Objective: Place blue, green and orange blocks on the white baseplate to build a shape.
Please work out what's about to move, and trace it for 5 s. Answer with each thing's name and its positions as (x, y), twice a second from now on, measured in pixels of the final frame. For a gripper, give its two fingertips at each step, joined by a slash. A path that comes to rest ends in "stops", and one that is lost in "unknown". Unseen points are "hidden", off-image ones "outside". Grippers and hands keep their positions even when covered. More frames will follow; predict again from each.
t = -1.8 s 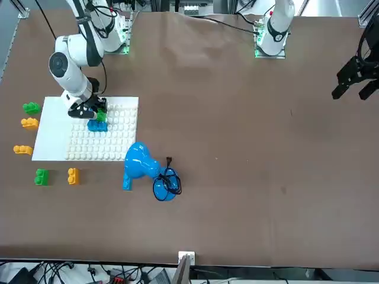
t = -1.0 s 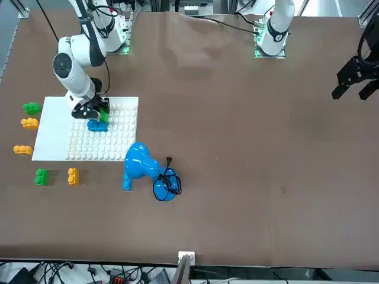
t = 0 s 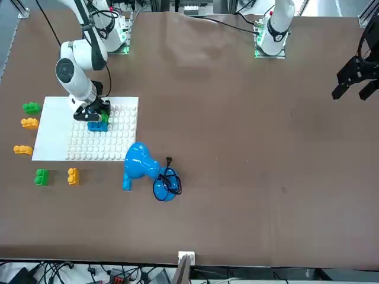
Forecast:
left gripper: (99, 114)/(110, 114) (98, 116)/(111, 116) (89, 128)/(104, 128) (78, 143)/(94, 143) (67, 159)/(85, 158) (64, 168)/(81, 167) (65, 172)/(80, 172) (65, 174)/(81, 173) (67, 176)/(81, 175) (67, 176)/(79, 176) (65, 176)/(77, 176)

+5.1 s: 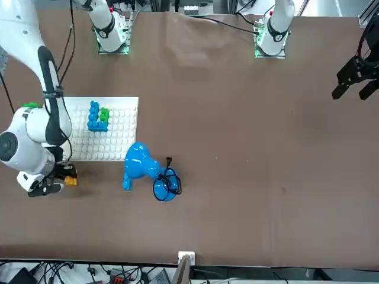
orange block: (71, 177) (78, 161) (96, 142) (109, 134) (113, 129) (113, 127) stops
left gripper: (65, 176)/(77, 176) (72, 162)/(83, 158) (92, 147)/(99, 137) (106, 139)/(112, 128) (111, 135)/(115, 124) (110, 132)/(114, 121) stops

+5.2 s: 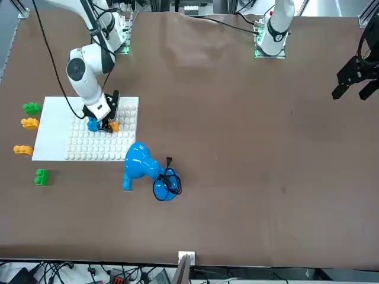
long blue block: (127, 180) (127, 180) (127, 180) (127, 180) (127, 180) (127, 180) (127, 180) (127, 180) (127, 180) (127, 179) (116, 180)
left gripper: (110, 132)/(113, 121) (110, 134)/(113, 119) (106, 136)/(111, 120) (94, 148)/(107, 130) (88, 172)/(105, 158) (97, 178)/(116, 175) (110, 182)/(128, 183) (117, 181)/(135, 183) (119, 181)/(135, 182) (120, 180)/(133, 182) (110, 180)/(123, 182)

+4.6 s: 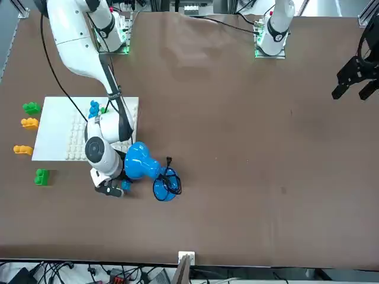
long blue block: (127, 179) (113, 180) (98, 173) (93, 158) (97, 146) (98, 142) (99, 141) stops
left gripper: (120, 180)/(133, 182) (106, 180)/(119, 182) (91, 173)/(105, 175) (86, 157)/(99, 158) (90, 146)/(102, 146) (92, 142)/(104, 142) (93, 141)/(105, 142) stops

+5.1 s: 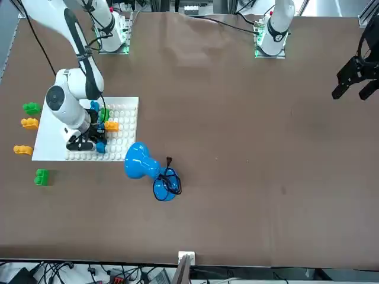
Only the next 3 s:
left gripper: (95, 142)/(107, 143) (95, 142)/(107, 143) (95, 142)/(108, 143) (92, 143)/(108, 144) (73, 138)/(92, 139) (46, 119)/(68, 121) (19, 96)/(44, 99)

